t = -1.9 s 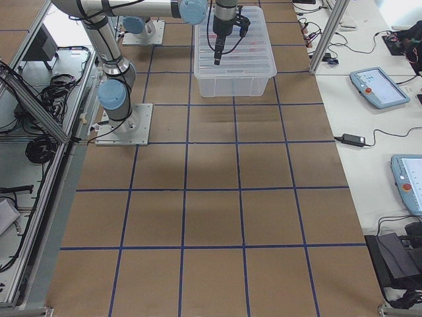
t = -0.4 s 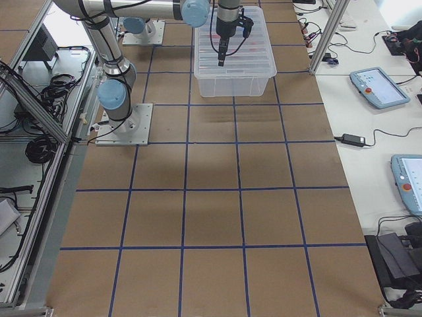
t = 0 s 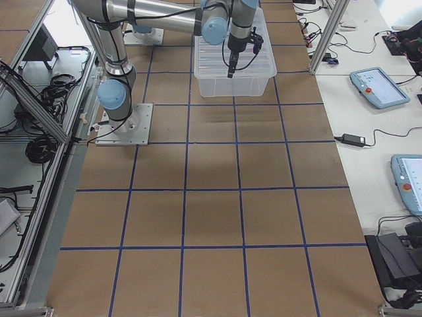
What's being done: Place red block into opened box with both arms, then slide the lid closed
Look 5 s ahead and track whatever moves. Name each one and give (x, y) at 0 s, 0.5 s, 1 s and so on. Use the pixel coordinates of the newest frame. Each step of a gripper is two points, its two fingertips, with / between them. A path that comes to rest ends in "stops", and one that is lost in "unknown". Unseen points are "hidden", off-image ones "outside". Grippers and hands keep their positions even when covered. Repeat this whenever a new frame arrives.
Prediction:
clear plastic box lid: (232, 41) (232, 41) (232, 41) (232, 42) (232, 43) (232, 44) (233, 50) (233, 57) (234, 63) (234, 67) (234, 68)
right gripper: (230, 78)/(230, 75) (235, 83)/(235, 81) (236, 84)/(236, 81) (236, 86)/(236, 84) (236, 88)/(236, 86) (237, 91)/(237, 88) (238, 98)/(238, 95) (240, 106)/(240, 103) (241, 114)/(241, 111) stops
left gripper: outside outside outside outside outside outside outside outside (237, 7)/(237, 4) (235, 14)/(235, 11) (232, 24)/(232, 21)

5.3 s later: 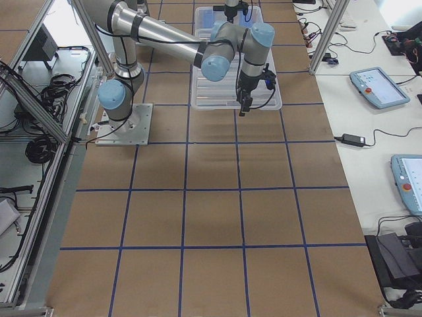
clear plastic box lid: (234, 69) (234, 69) (234, 69) (234, 69) (234, 69) (234, 69) (234, 68) (234, 61) (234, 54) (233, 48) (233, 45)
right gripper: (241, 116)/(241, 114) (240, 111)/(240, 108) (240, 110)/(240, 108) (240, 110)/(240, 108) (240, 120)/(240, 117) (238, 126)/(238, 124) (236, 128)/(236, 125) (237, 118)/(237, 115) (237, 108)/(237, 105) (238, 98)/(238, 95) (239, 90)/(239, 88)
left gripper: (230, 29)/(230, 26) (231, 33)/(231, 30) (234, 25)/(234, 21) (237, 15)/(237, 10) outside outside outside outside outside outside outside

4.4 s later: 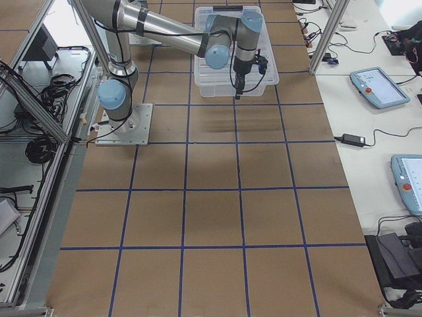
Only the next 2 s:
right gripper: (237, 99)/(237, 96) (239, 91)/(239, 89) (240, 84)/(240, 81) (237, 75)/(237, 73) (224, 66)/(224, 63)

